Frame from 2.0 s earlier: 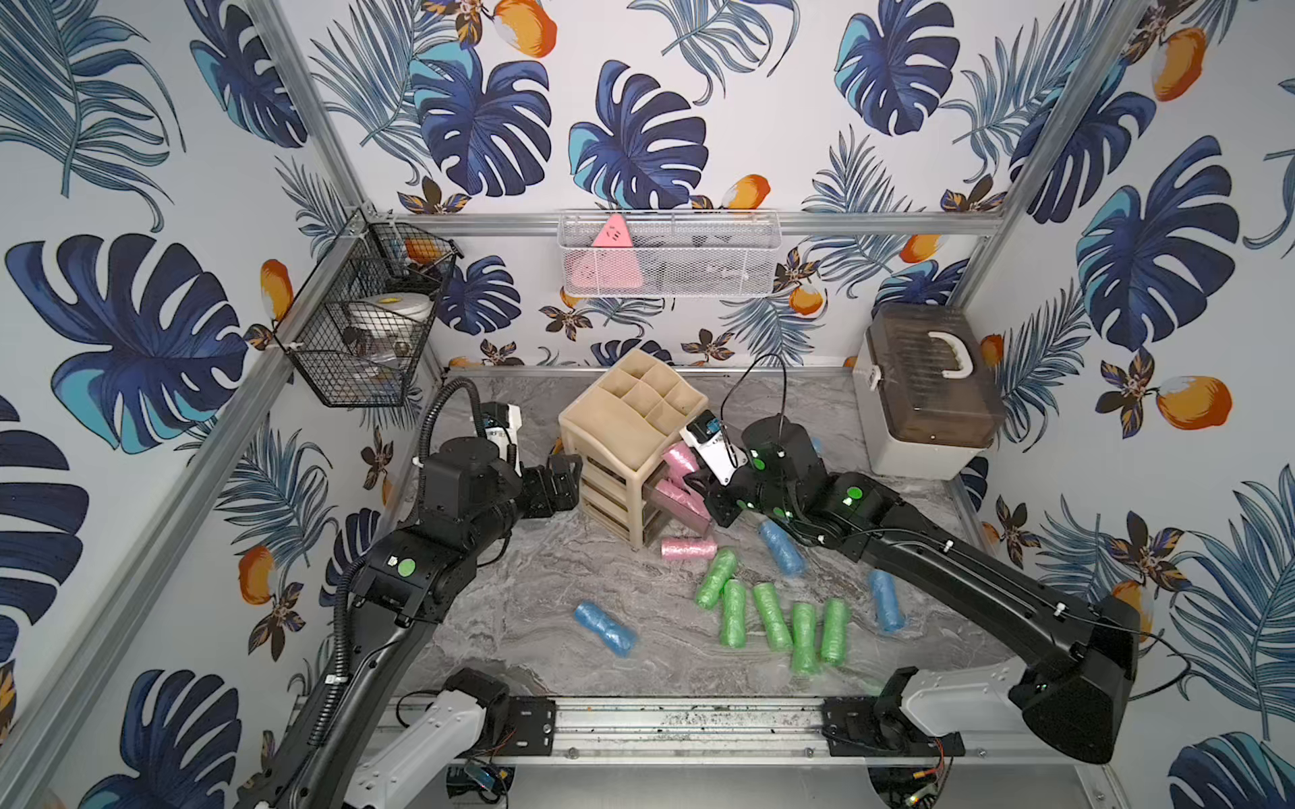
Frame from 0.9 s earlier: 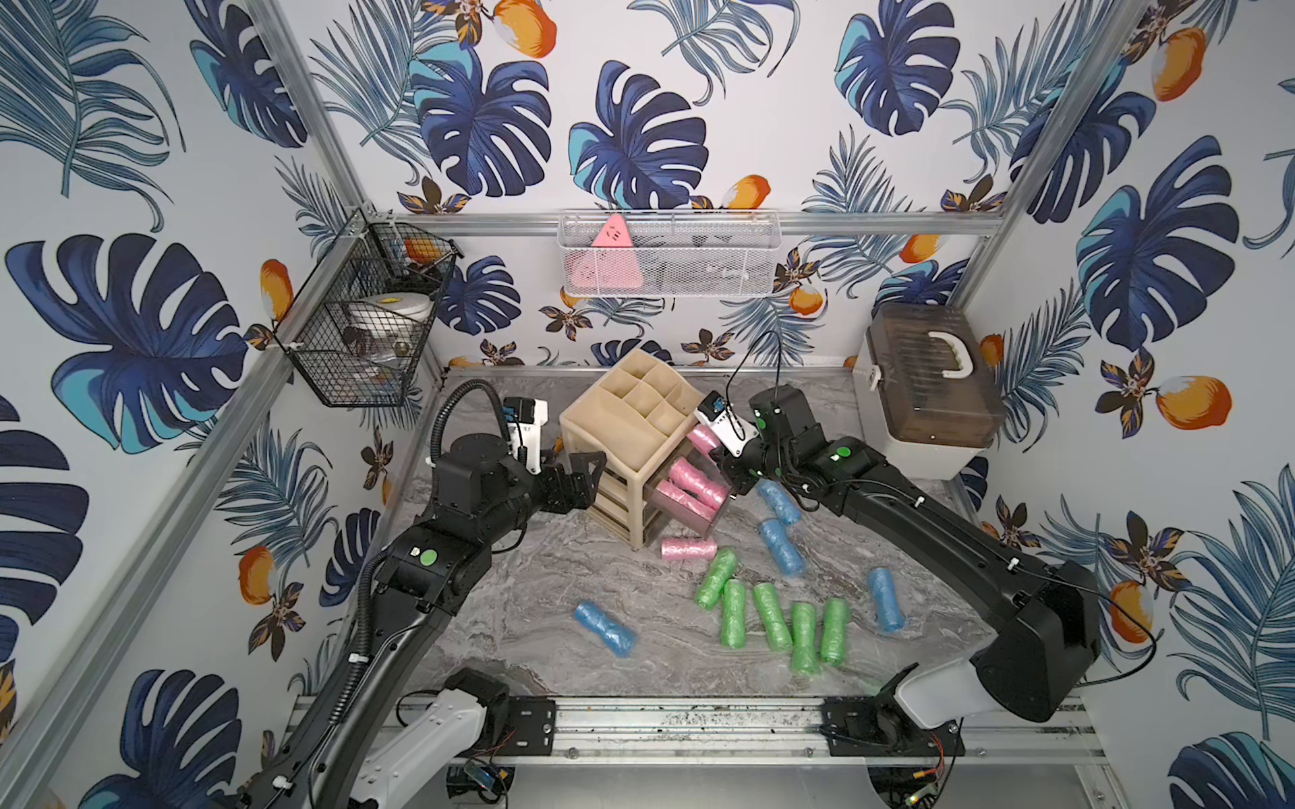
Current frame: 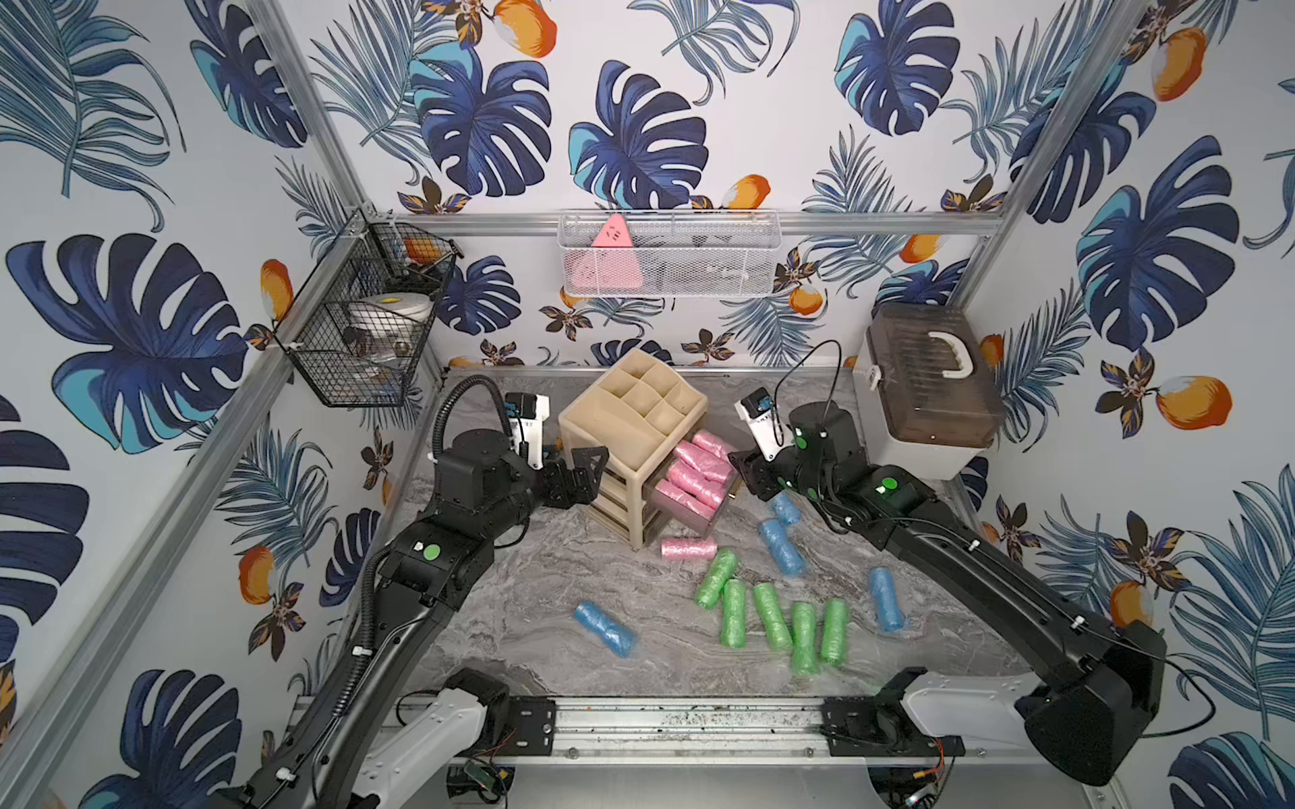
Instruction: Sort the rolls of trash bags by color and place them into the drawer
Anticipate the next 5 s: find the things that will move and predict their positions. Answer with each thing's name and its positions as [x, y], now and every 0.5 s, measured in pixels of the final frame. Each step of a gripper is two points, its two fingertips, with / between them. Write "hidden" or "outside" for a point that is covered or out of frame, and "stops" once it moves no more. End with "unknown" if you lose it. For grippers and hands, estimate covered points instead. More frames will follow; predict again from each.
pink trash bag roll: [688, 548] [688, 548] [688, 548] [687, 549] [685, 549] [684, 550] [724, 521] [763, 492] [803, 463] [772, 442] [721, 444]
robot's right gripper: [731, 456]/[755, 440] [771, 505]/[793, 501] [747, 529]/[757, 534] [720, 528]/[729, 534] [705, 539]/[714, 544] [703, 538]/[705, 539] [724, 516]/[727, 518] [794, 504]/[797, 505] [833, 457]/[837, 459] [800, 436]/[803, 437] [747, 431]/[751, 432]

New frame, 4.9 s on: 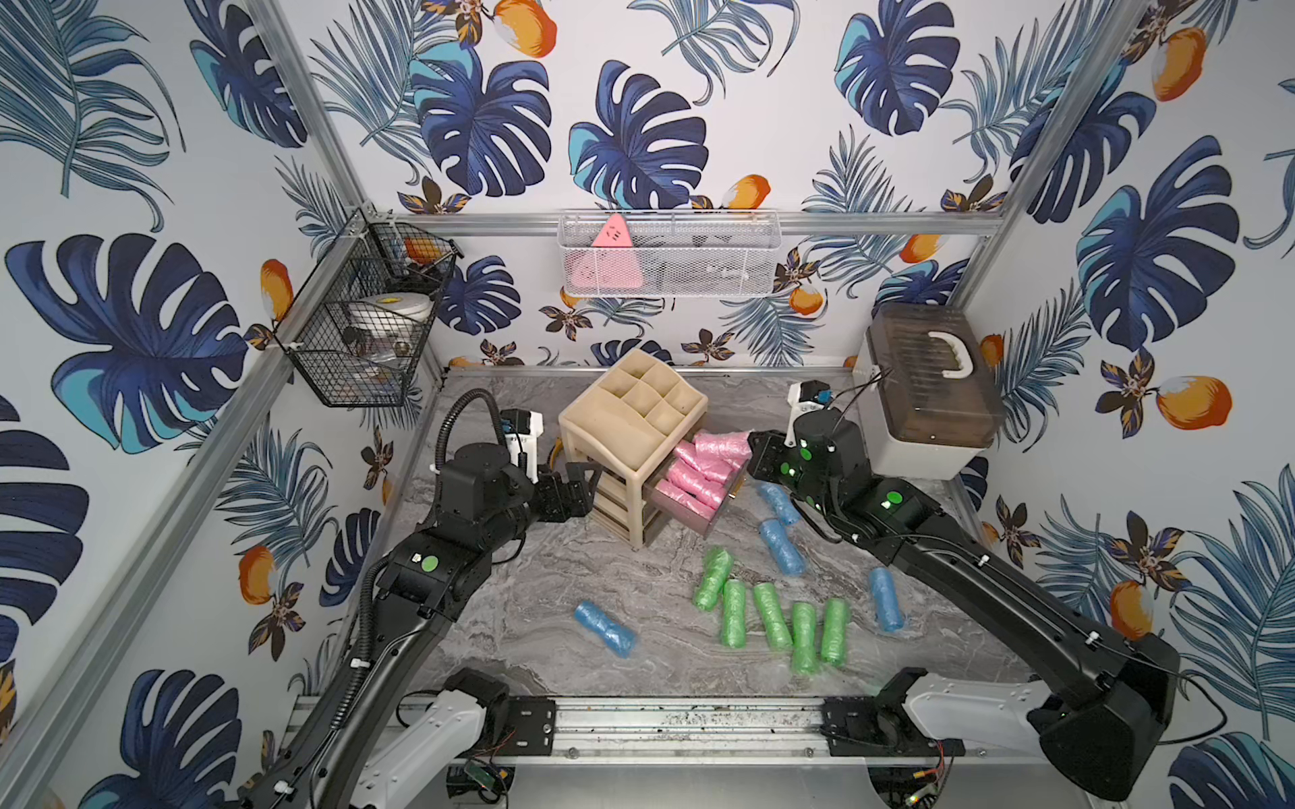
pink trash bag roll: [722, 445] [714, 439] [709, 447] [708, 447] stops
robot's left gripper: [551, 468]/[600, 468] [549, 468]/[598, 468] [550, 468]/[599, 468] [550, 468]/[599, 468] [550, 465]/[600, 464] [534, 423]/[590, 423] [535, 414]/[589, 418] [529, 402]/[582, 404] [533, 398]/[584, 399] [537, 393]/[587, 395] [548, 386]/[597, 390]
robot's right gripper: [751, 436]/[755, 437] [738, 430]/[742, 431] [729, 442]/[746, 447] [728, 433]/[739, 435] [722, 443]/[724, 443] [708, 445]/[711, 446] [696, 438]/[704, 439] [702, 444]/[708, 444] [695, 448]/[700, 449] [738, 437]/[751, 437] [774, 482]/[792, 484]

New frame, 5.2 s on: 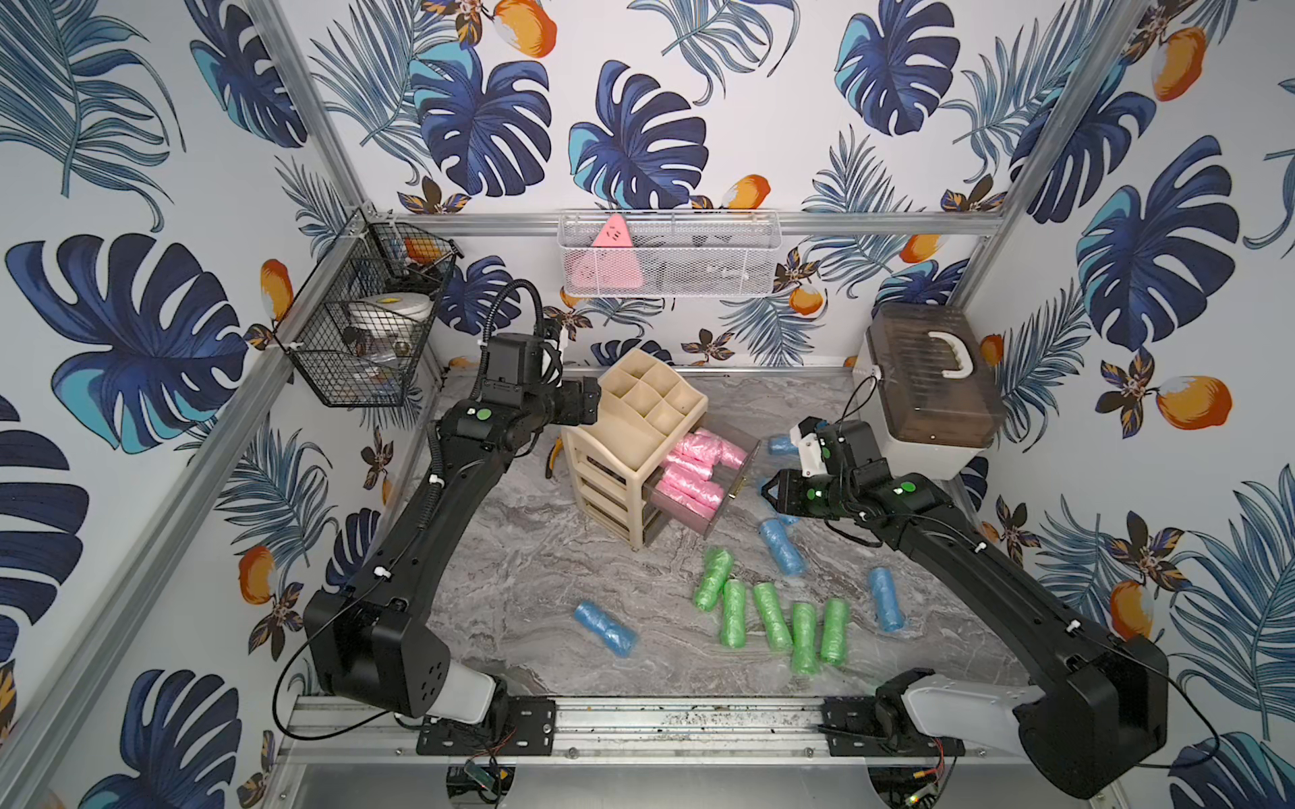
translucent drawer with pink rolls: [700, 477] [691, 473] [682, 469] [660, 457] [641, 446] stops
robot's left gripper: [550, 387]/[599, 391] [558, 388]/[604, 392] [580, 392]/[620, 397] [589, 396]/[625, 400] [590, 396]/[626, 400] [587, 397]/[625, 401] [556, 382]/[601, 384] [538, 411]/[585, 412] [543, 444]/[587, 444] stops
robot's right gripper: [763, 490]/[779, 493] [742, 480]/[757, 483] [723, 468]/[736, 471] [702, 458]/[714, 461] [676, 444]/[687, 448] [678, 447]/[692, 452] [697, 457]/[716, 463] [709, 477]/[723, 486] [702, 485]/[712, 494] [688, 476]/[694, 487] [677, 469]/[681, 478]

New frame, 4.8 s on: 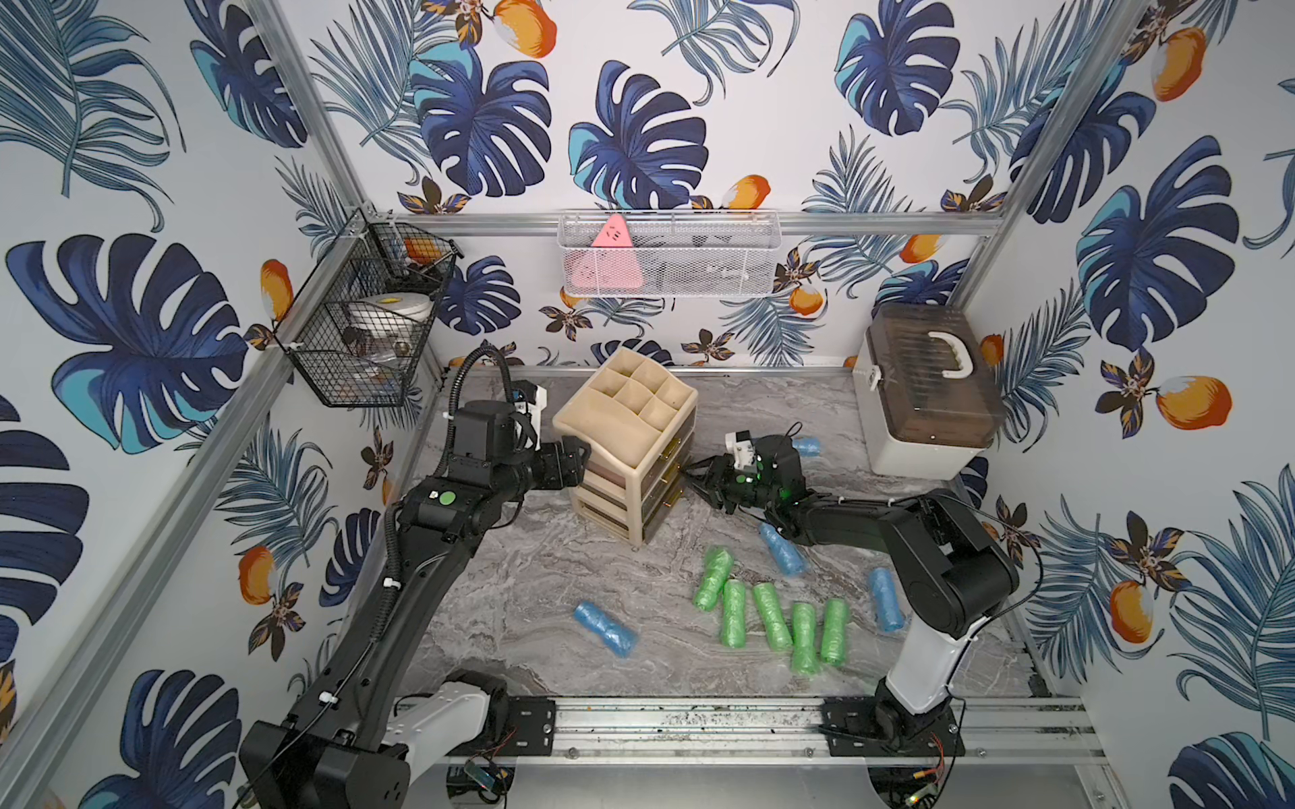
translucent gray drawer: [639, 467] [639, 467] [639, 467] [639, 467] [639, 467] [639, 467] [640, 467] [645, 470] [662, 479] [681, 485] [688, 487]
robot's left gripper: [547, 449]/[590, 448] [547, 448]/[590, 448] [547, 449]/[590, 448] [549, 448]/[591, 447] [538, 404]/[579, 407] [587, 400]/[623, 405] [603, 404]/[641, 409] stops
robot's right gripper: [680, 470]/[685, 480] [679, 470]/[684, 481] [670, 470]/[673, 479] [669, 469]/[670, 472] [669, 468]/[670, 471] [669, 469]/[670, 472] [670, 470]/[671, 473] [676, 474]/[677, 477] [693, 485]/[694, 487] [715, 493]/[716, 496] [724, 499]/[725, 502]

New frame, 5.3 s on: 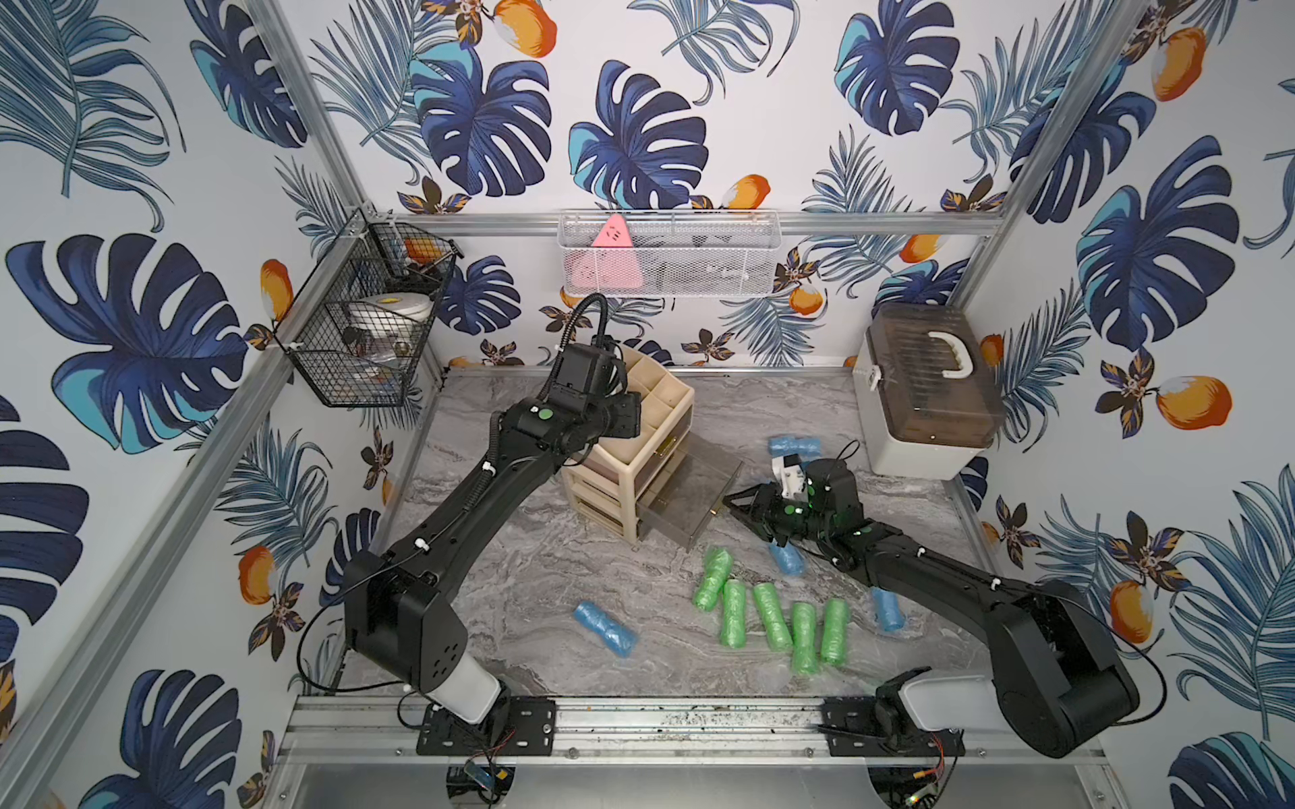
blue trash bag roll: [781, 546] [781, 546] [781, 546] [780, 543] [764, 508] [720, 474] [673, 496] stops
robot's left gripper: [604, 407]/[638, 409] [599, 399]/[639, 401] [581, 394]/[625, 396] [539, 485]/[587, 490] [527, 530]/[575, 527] [533, 532]/[580, 527] [533, 531]/[580, 527] [535, 531]/[582, 527] [539, 518]/[587, 515] [558, 505]/[602, 507] [557, 505]/[601, 510]
robot's right gripper: [724, 500]/[731, 510] [753, 499]/[776, 510] [769, 534]/[793, 535] [770, 554]/[788, 554] [772, 506]/[779, 506] [697, 485]/[703, 481] [672, 506]/[677, 500] [670, 508]/[682, 493] [697, 478]/[719, 462] [765, 475]/[793, 473] [761, 497]/[788, 496]

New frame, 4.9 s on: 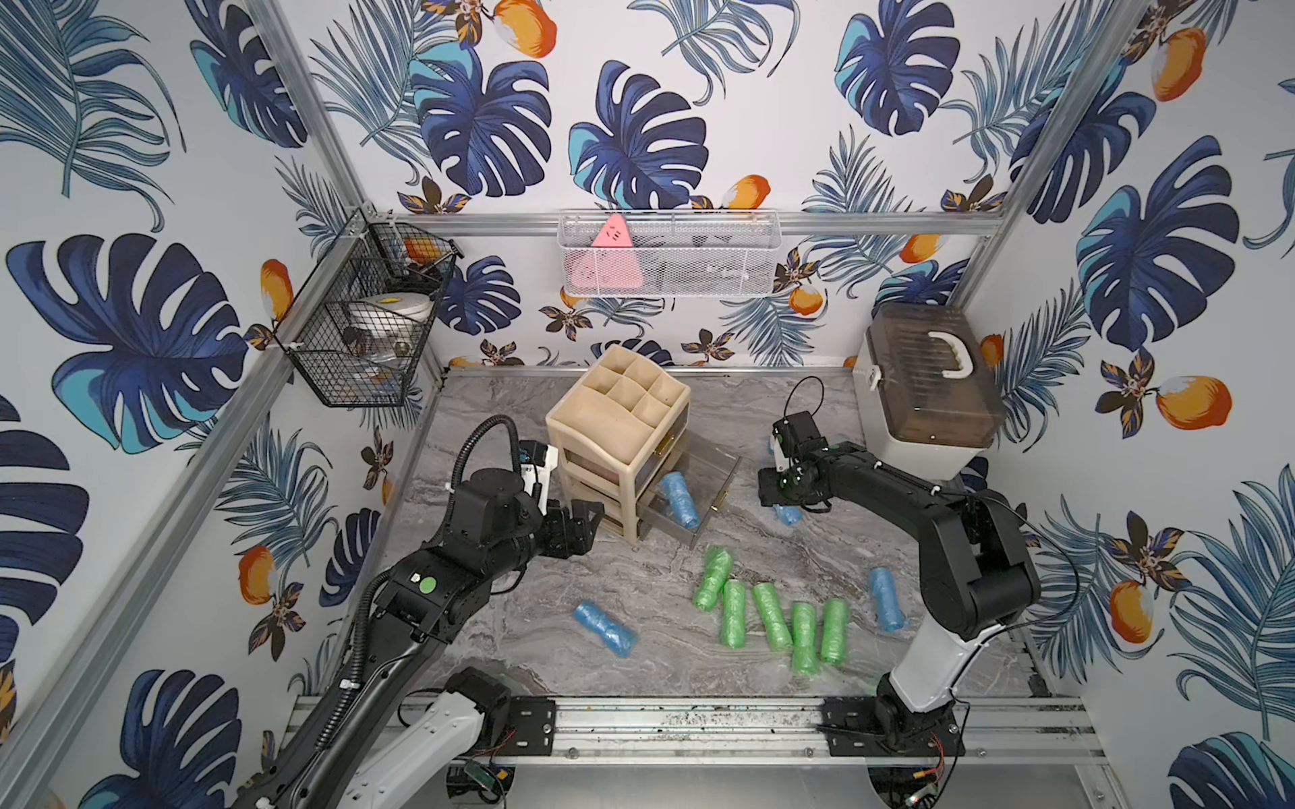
blue trash bag roll: [777, 500] [777, 500] [766, 472] [726, 464] [694, 477] stops
robot's left gripper: [560, 504]/[603, 508] [552, 507]/[596, 510] [551, 502]/[598, 504] [551, 492]/[598, 492] [539, 503]/[582, 498] [540, 508]/[582, 502] [541, 509]/[583, 503] [542, 508]/[584, 502] [539, 495]/[582, 487] [526, 518]/[567, 504] [506, 527]/[551, 507]
robot's right gripper: [761, 494]/[788, 494] [767, 501]/[781, 500] [767, 467]/[773, 467] [711, 471]/[716, 468] [683, 494]/[688, 490] [682, 490]/[687, 486] [690, 469]/[695, 465] [687, 468]/[708, 456] [667, 495]/[684, 483] [614, 614]/[631, 592] [604, 641]/[619, 622]

